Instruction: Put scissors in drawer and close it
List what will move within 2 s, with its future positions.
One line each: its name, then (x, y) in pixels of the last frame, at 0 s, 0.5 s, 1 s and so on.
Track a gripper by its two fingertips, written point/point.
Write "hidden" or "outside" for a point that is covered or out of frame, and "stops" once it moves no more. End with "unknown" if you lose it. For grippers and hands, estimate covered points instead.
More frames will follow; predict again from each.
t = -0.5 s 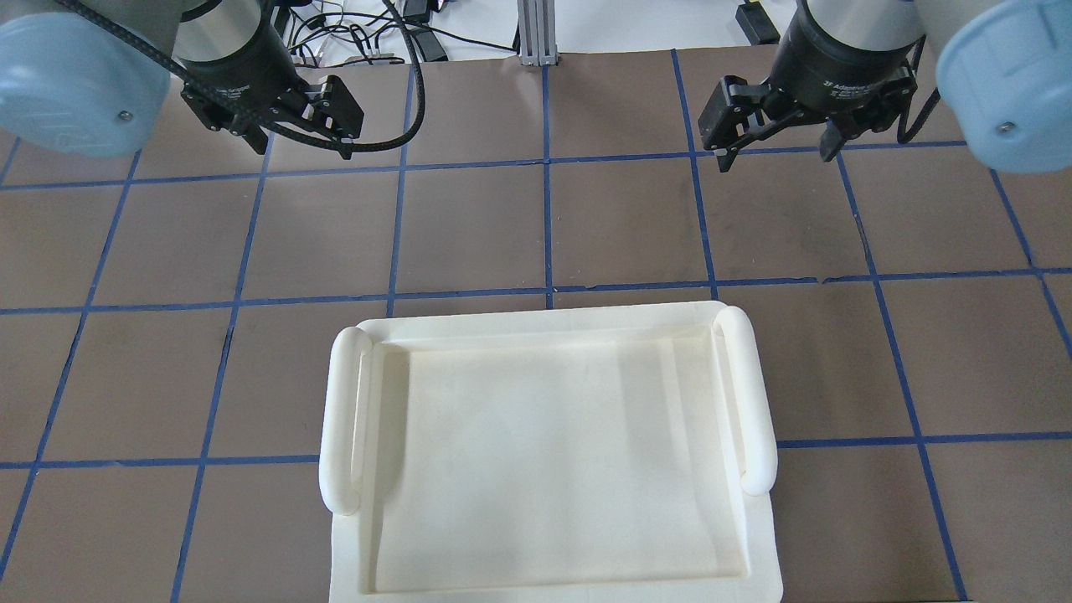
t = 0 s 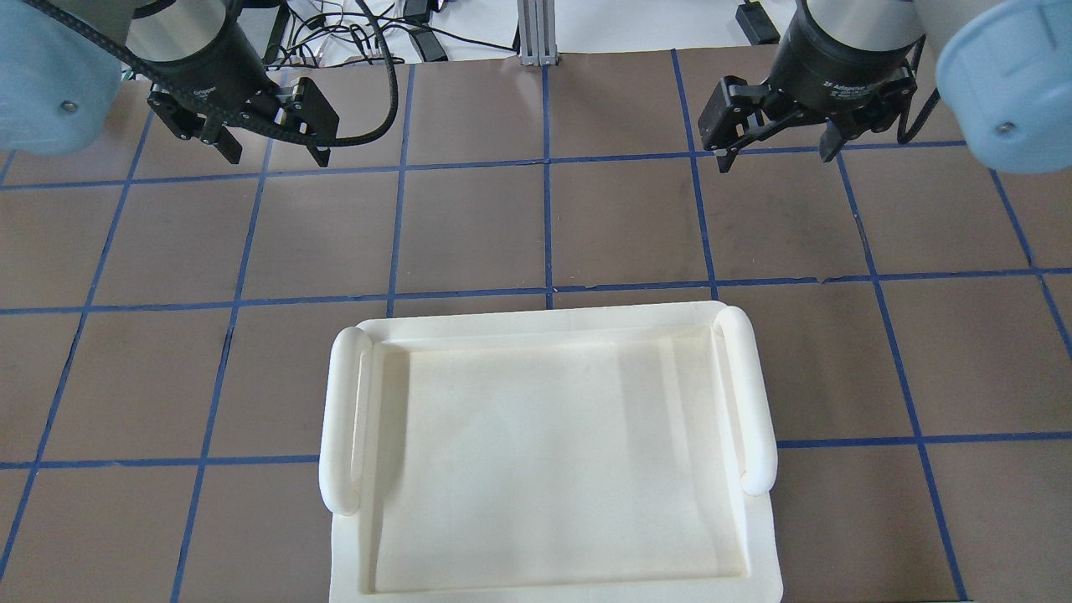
robot's left gripper: (241, 157)/(323, 160) (245, 161)/(326, 164) (240, 166)/(322, 169) (230, 177)/(314, 180) (218, 183)/(304, 185)

